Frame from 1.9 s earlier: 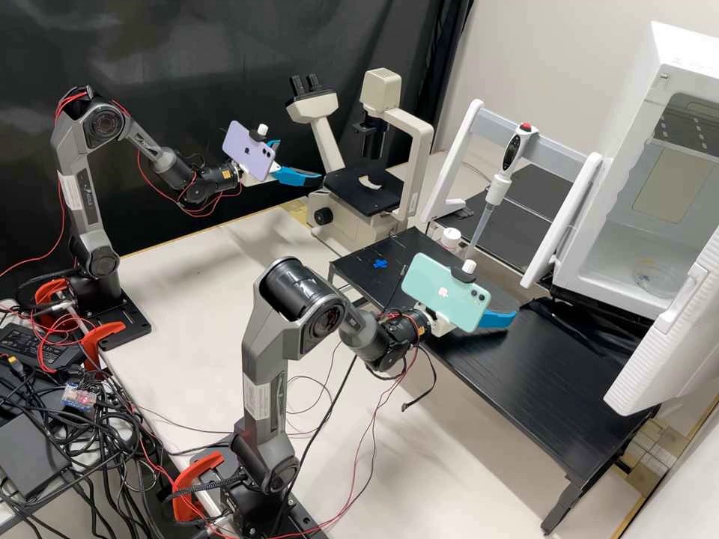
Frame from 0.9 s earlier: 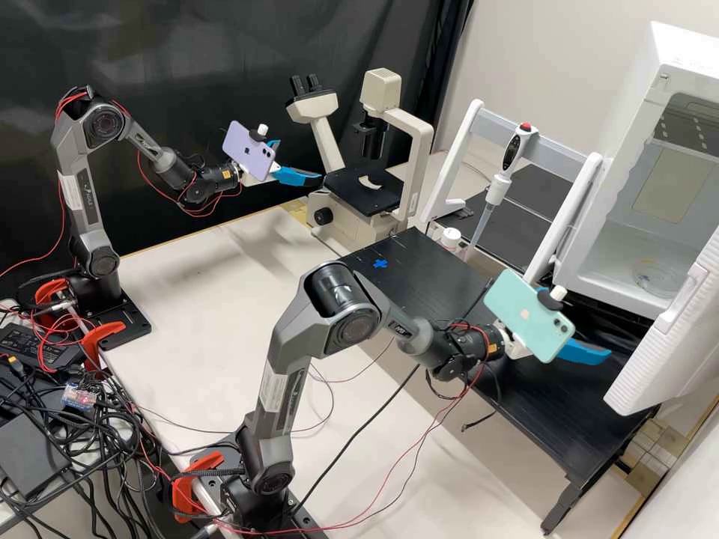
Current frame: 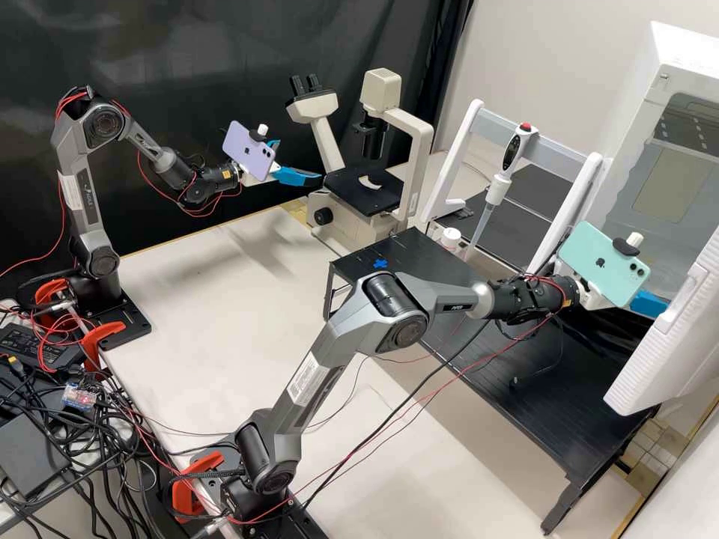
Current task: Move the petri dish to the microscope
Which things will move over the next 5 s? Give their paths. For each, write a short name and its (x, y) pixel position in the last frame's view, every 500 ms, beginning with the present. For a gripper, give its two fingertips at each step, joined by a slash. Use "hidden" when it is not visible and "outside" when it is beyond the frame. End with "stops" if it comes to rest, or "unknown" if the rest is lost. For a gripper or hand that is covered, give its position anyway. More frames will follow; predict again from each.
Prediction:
robot's right gripper: (689, 307)/(631, 254) (677, 316)/(623, 268) (684, 314)/(628, 269) (687, 308)/(626, 261) (699, 288)/(629, 245) (697, 312)/(631, 266) (708, 300)/(637, 257) (717, 290)/(645, 250) (700, 295)/(631, 255) (683, 288)/(640, 261) (676, 295)/(634, 268)

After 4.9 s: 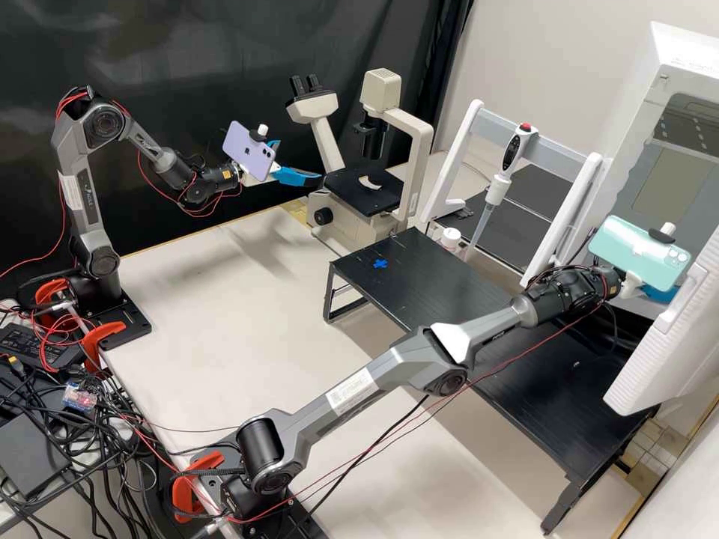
clear petri dish: (656, 277) (656, 277) (656, 277) hidden hidden hidden hidden hidden hidden (381, 194) (364, 177)
robot's right gripper: (679, 291)/(636, 264) (678, 291)/(636, 264) (681, 290)/(638, 263) (685, 299)/(642, 270) (699, 301)/(653, 271) (688, 298)/(641, 266) (576, 285)/(531, 255) (451, 220)/(403, 205) (407, 198)/(361, 189) (392, 190)/(348, 181) (377, 173)/(334, 167)

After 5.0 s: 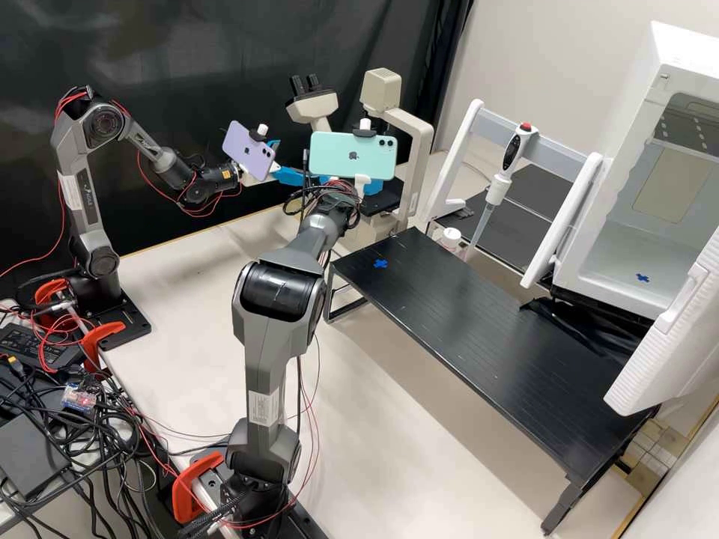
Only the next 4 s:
robot's right gripper: (377, 173)/(334, 167) (379, 168)/(338, 161) (387, 169)/(348, 162) (378, 178)/(341, 173) (383, 166)/(345, 162) (390, 176)/(355, 169) (394, 176)/(358, 170) (405, 183)/(350, 175) (400, 183)/(345, 174)

